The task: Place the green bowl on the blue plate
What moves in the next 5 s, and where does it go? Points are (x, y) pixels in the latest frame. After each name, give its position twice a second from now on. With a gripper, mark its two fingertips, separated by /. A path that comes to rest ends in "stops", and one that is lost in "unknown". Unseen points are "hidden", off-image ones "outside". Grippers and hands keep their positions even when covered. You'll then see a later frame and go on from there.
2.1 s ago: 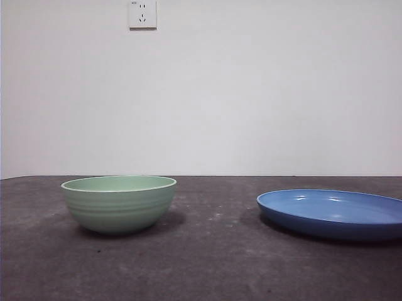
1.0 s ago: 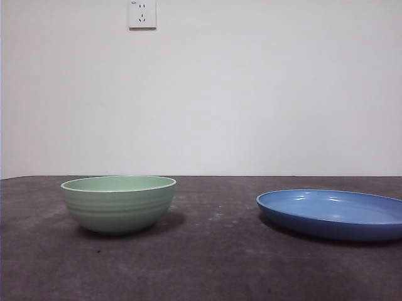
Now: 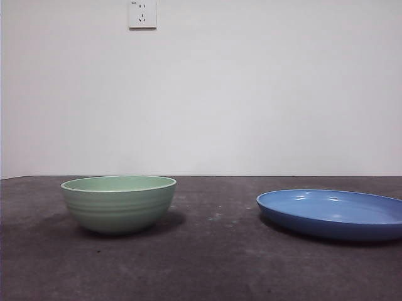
green bowl: (119, 204) (119, 204) (119, 204) (119, 204) (119, 204) (117, 204) (111, 204) (112, 204) (162, 145) (235, 113) (296, 133)
left gripper: outside outside outside (14, 102)/(64, 74) (42, 158)/(92, 147) (48, 192)/(89, 187) (65, 190)/(73, 189) (65, 190)/(74, 190) (114, 132)/(122, 132) (183, 106)/(191, 104) (243, 128)/(250, 126)

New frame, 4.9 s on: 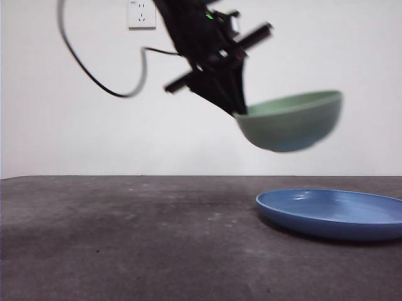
green bowl: (289, 121) (321, 179) (326, 199) (327, 199) (328, 199) (328, 199) (328, 199) (328, 199) (328, 199) (328, 199) (320, 197)
left gripper: (237, 117)/(244, 115) (268, 170)/(275, 170) (272, 183)/(281, 180) (244, 121)/(269, 113) (210, 40)/(233, 28) outside (72, 10)/(75, 7) (73, 5)/(77, 2) stops

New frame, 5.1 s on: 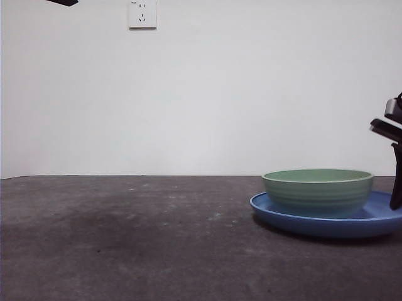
green bowl: (318, 197) (272, 143) (196, 171) (179, 194) (178, 198) stops
blue plate: (330, 213) (285, 159) (209, 186) (194, 208) (194, 211) stops
right gripper: (392, 209)/(401, 213) (343, 157)/(351, 159) (269, 182)/(277, 183) (252, 204)/(266, 211) (262, 139)/(283, 150) (303, 53)/(327, 71) (327, 12)/(350, 37) (334, 10)/(352, 30) (340, 18)/(347, 24) stops

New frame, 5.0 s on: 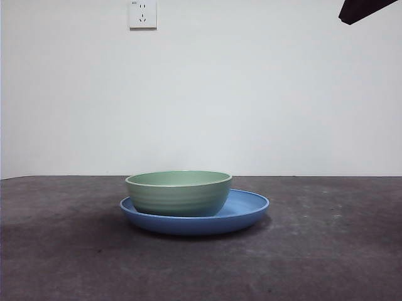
right gripper: (340, 18)/(347, 24) (340, 18)/(347, 24) (340, 18)/(347, 24) (340, 18)/(347, 24) (340, 18)/(347, 24) (340, 18)/(347, 24) (345, 14)/(352, 20) (364, 0)/(369, 5) outside outside outside

